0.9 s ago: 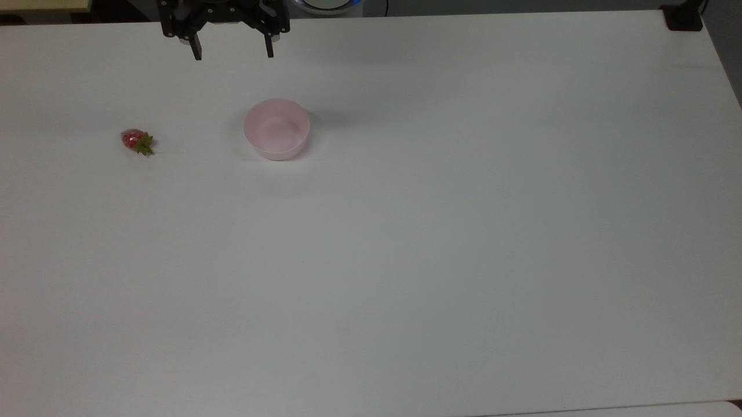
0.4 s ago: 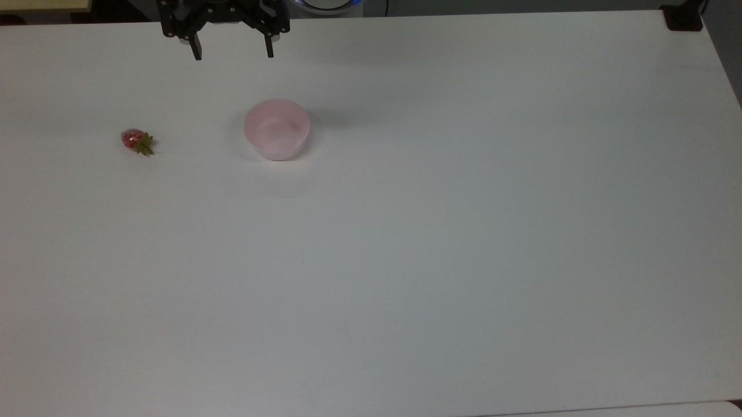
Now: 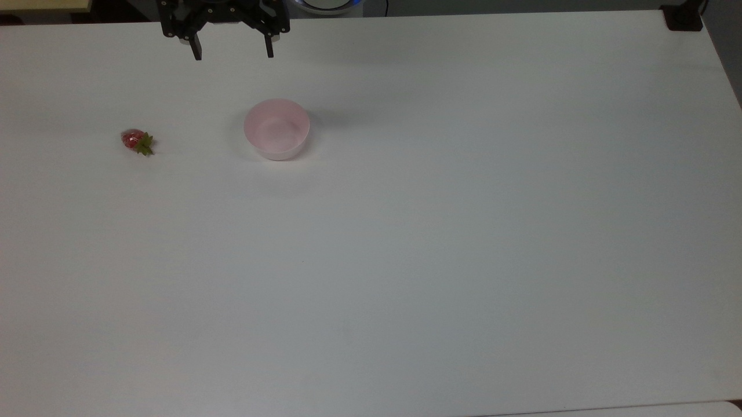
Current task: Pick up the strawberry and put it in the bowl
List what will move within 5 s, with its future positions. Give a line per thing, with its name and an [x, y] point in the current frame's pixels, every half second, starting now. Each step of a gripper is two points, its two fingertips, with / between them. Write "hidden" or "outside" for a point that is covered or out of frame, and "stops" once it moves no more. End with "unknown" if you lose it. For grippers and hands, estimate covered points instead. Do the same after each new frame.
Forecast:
gripper: [202, 54]/[266, 52] [183, 53]/[247, 53] [117, 91]/[178, 89] [102, 119]/[154, 101] [111, 129]/[152, 108] [142, 168]/[178, 145] [145, 166]/[171, 150] [144, 161]/[163, 149] [146, 157]/[160, 149] [145, 153]/[157, 146] [117, 150]/[158, 124]

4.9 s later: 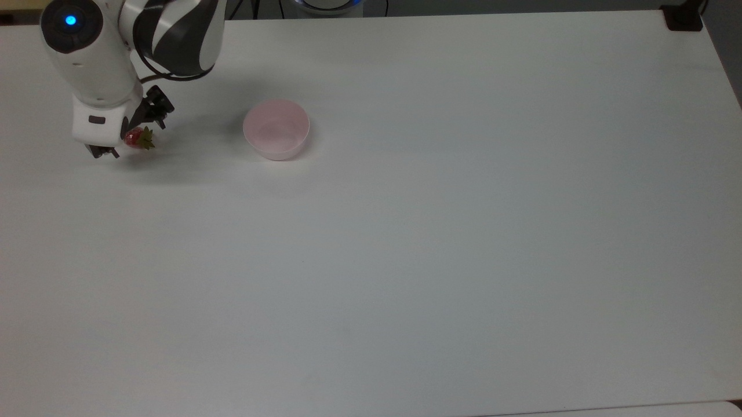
red strawberry: [137, 138] [137, 138] [138, 137] [140, 136] [141, 136] [124, 121] [200, 125] [288, 135] [279, 138] [279, 130] [281, 125]
gripper: [120, 154]/[162, 129] [118, 141]/[150, 119] [125, 139]/[150, 122] [130, 141]/[151, 126] [132, 140]/[149, 128] [102, 121]/[123, 109] [198, 133]/[222, 124] [276, 135]/[296, 126] [263, 127]/[284, 118] [231, 111]/[283, 99] [239, 41]/[300, 35]

